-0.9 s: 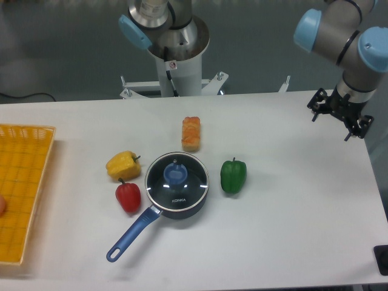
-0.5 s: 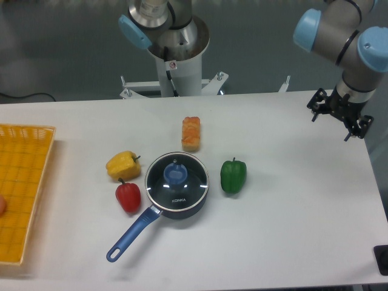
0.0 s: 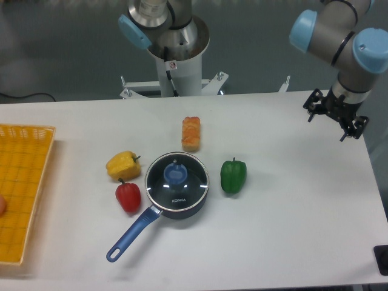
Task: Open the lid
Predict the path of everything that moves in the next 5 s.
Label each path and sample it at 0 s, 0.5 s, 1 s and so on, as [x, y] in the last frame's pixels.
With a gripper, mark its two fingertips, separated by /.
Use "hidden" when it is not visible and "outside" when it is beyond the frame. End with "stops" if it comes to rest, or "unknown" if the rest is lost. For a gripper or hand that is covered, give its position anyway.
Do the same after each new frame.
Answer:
gripper: [342, 137]/[312, 120] [316, 150]/[287, 131] [271, 161]/[244, 141] [242, 165]/[216, 145] [211, 172]/[188, 149] [193, 174]/[172, 151] [190, 183]/[170, 161] [188, 186]/[168, 163] [186, 189]/[167, 165] stops

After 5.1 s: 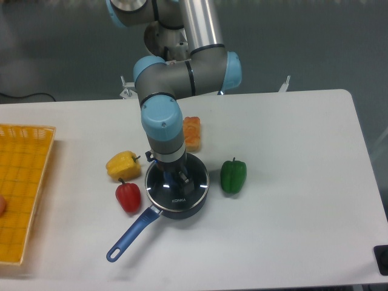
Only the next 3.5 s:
glass pot lid with blue knob: [177, 181] [177, 181] [178, 181] [180, 180] [185, 177] [200, 176] [225, 176] [253, 170]
gripper: [183, 189]/[167, 167] [182, 188]/[168, 168] [182, 187]/[169, 170] [183, 186]/[170, 169] [189, 182]/[176, 164] [204, 181]/[190, 164] [232, 181]/[217, 164] [262, 174]/[245, 157]

